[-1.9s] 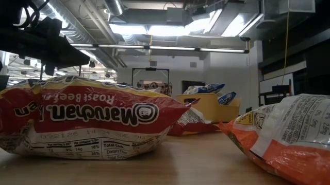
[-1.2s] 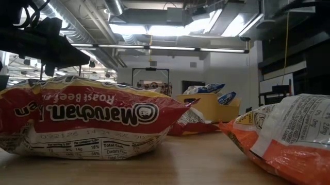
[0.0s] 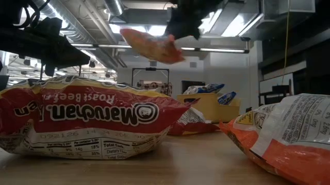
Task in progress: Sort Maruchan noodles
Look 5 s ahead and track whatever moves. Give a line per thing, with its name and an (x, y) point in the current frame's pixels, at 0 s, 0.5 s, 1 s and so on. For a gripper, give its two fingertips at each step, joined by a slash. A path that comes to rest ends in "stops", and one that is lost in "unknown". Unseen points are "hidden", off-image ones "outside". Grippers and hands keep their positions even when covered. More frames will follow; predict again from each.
orange Maruchan ramen packet: (152, 46) (109, 60) hidden hidden hidden hidden hidden hidden hidden hidden hidden
orange Maruchan ramen packet: (291, 138) (291, 138) (291, 138) (291, 138) (291, 138) (291, 138) (303, 152) (302, 149) (246, 102) (153, 52) (126, 58)
robot's right gripper: (160, 30)/(161, 30) (116, 41)/(116, 41) (116, 73)/(116, 73) (136, 62)/(131, 62) (236, 32)/(224, 53) (222, 39)/(212, 66) (320, 178)/(277, 156) (287, 172)/(285, 170) (183, 73)/(183, 73) (136, 26)/(136, 26) (114, 28)/(114, 28)

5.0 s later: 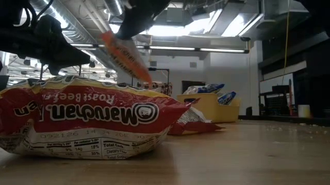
orange Maruchan ramen packet: (126, 58) (115, 75) (117, 89) (117, 91) stops
dark red Maruchan ramen packet: (183, 121) (183, 121) (183, 121) (183, 121) (180, 118) (176, 114) (169, 97) (151, 44) (140, 60) (136, 90) hidden
robot's right gripper: (114, 28)/(114, 28) (101, 46)/(102, 46) (131, 34)/(137, 42) (193, 30)/(199, 38) (189, 112)/(200, 109) (185, 122)/(190, 122) (188, 95)/(188, 95) (168, 34)/(168, 34) (153, 58)/(153, 58) (150, 87)/(152, 88) (142, 44)/(147, 54)

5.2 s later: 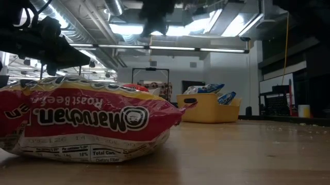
dark red Maruchan roast beef ramen packet: (81, 120) (81, 120) (81, 120) (89, 115) (82, 117) (106, 9) (137, 49) (140, 66) (144, 83) (145, 89) (145, 89)
robot's left gripper: (89, 62)/(90, 60) (89, 61)/(89, 58) (89, 61)/(89, 58) (89, 62)/(89, 59) (89, 62)/(89, 59) (89, 62)/(89, 59) (89, 62)/(89, 59) (89, 62)/(90, 59) (89, 63)/(90, 60) (92, 42)/(92, 38) (89, 16)/(90, 13)
robot's right gripper: (139, 6)/(142, 23) (127, 2)/(124, 25) (145, 80)/(133, 93) (134, 133)/(128, 129) (137, 112)/(137, 112) (141, 12)/(141, 12) (158, 40)/(158, 40) (153, 79)/(153, 79) (152, 73)/(156, 76) (163, 3)/(165, 12) outside

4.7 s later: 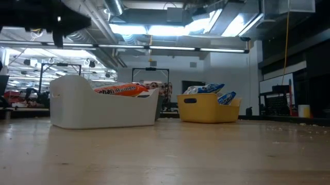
robot's left gripper: (92, 25)/(92, 21) (88, 16)/(89, 13) (85, 47)/(84, 44) (78, 65)/(78, 62) stops
robot's right gripper: outside outside (256, 26)/(251, 36) (254, 55)/(252, 66) (254, 62)/(253, 72) stops

